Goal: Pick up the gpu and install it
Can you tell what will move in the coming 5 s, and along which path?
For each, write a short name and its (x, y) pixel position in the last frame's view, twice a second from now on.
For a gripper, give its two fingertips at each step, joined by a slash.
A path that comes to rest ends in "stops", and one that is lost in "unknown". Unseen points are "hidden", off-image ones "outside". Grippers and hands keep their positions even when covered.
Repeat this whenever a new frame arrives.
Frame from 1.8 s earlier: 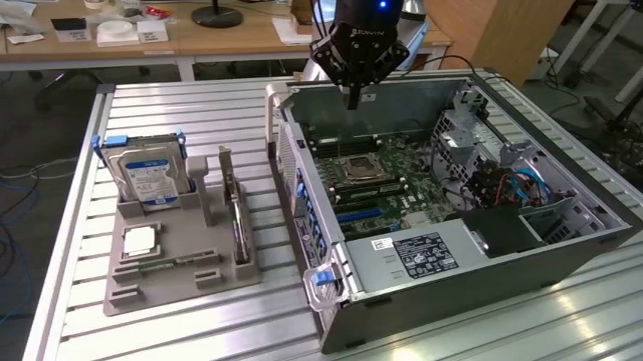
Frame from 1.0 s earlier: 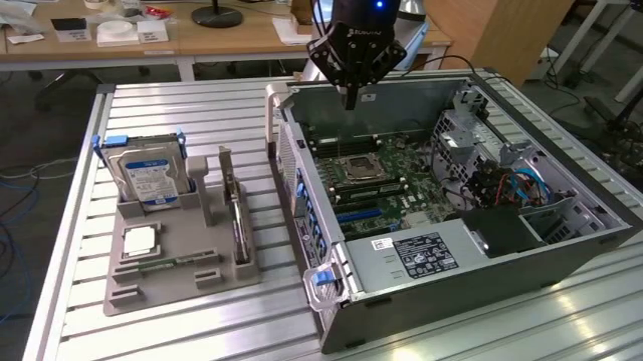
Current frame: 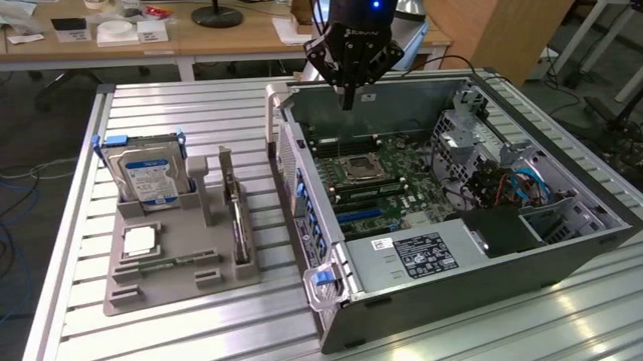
gripper: (344, 106)/(344, 106) (343, 106)/(343, 106) (342, 106)/(342, 107) (341, 107)/(341, 107) (341, 107)/(340, 107) (340, 107)/(339, 107) (339, 107)/(339, 107) (339, 107)/(338, 107) (335, 107)/(335, 107) (331, 108)/(331, 108) (327, 108)/(327, 108)

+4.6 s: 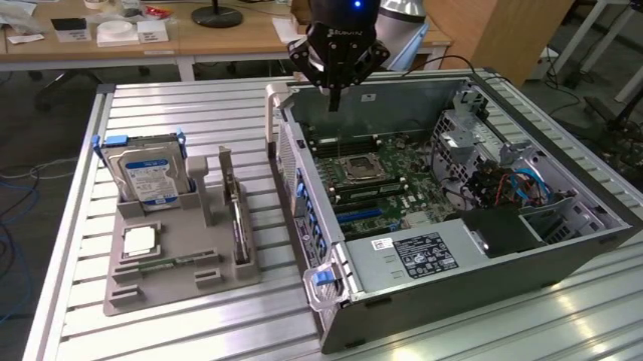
gripper: (330, 108)/(330, 108) (327, 108)/(326, 108) (325, 108)/(325, 108) (324, 108)/(324, 108) (324, 108)/(323, 108) (323, 108)/(323, 108) (322, 108)/(322, 108) (322, 108)/(322, 108) (321, 108)/(321, 108) (318, 109)/(318, 109) (315, 109)/(315, 109)

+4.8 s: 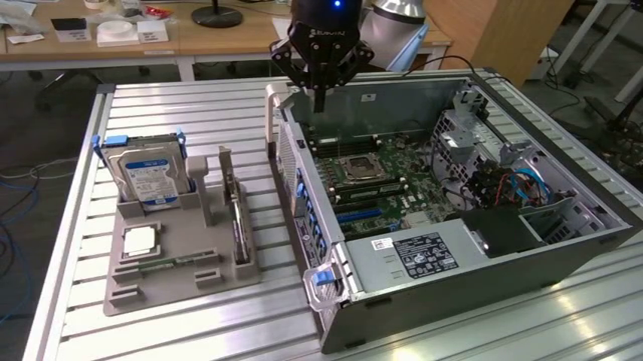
gripper: (316, 109)/(316, 109) (313, 109)/(313, 109) (310, 109)/(310, 109) (308, 110)/(307, 110) (306, 110)/(305, 110) (305, 110)/(304, 110) (303, 110)/(303, 110) (300, 110)/(300, 110) (296, 111)/(295, 111) (291, 111)/(290, 111) (286, 112)/(285, 112)

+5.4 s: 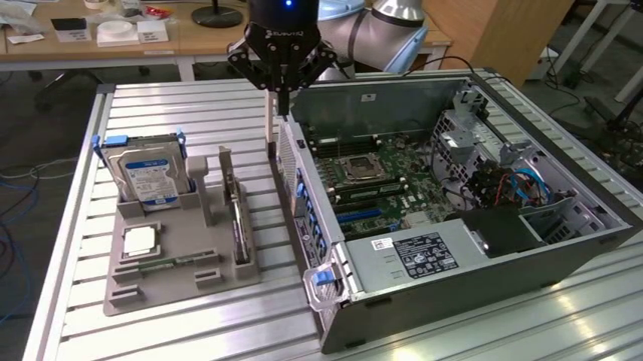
gripper: (282, 112)/(281, 112) (277, 112)/(276, 112) (272, 113)/(271, 113) (267, 113)/(266, 113) (262, 114)/(262, 114) (258, 114)/(258, 114) (253, 114)/(253, 114) (248, 115)/(247, 115) (244, 115)/(243, 115) (240, 116)/(240, 116) (238, 116)/(238, 116)

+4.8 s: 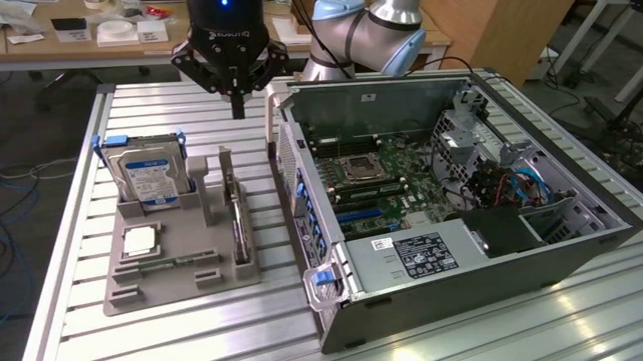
gripper: (239, 116)/(238, 116) (237, 116)/(236, 116) (235, 116)/(234, 116) (232, 116)/(232, 116) (228, 117)/(228, 117) (227, 117)/(226, 117) stops

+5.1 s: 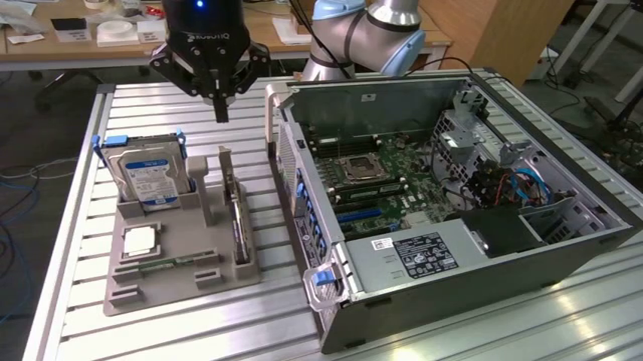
gripper: (223, 119)/(222, 119) (223, 122)/(223, 122) (224, 124)/(223, 124) (223, 125)/(223, 125) (223, 126)/(223, 126) (223, 127)/(223, 127) (224, 130)/(223, 130) (224, 133)/(224, 133) stops

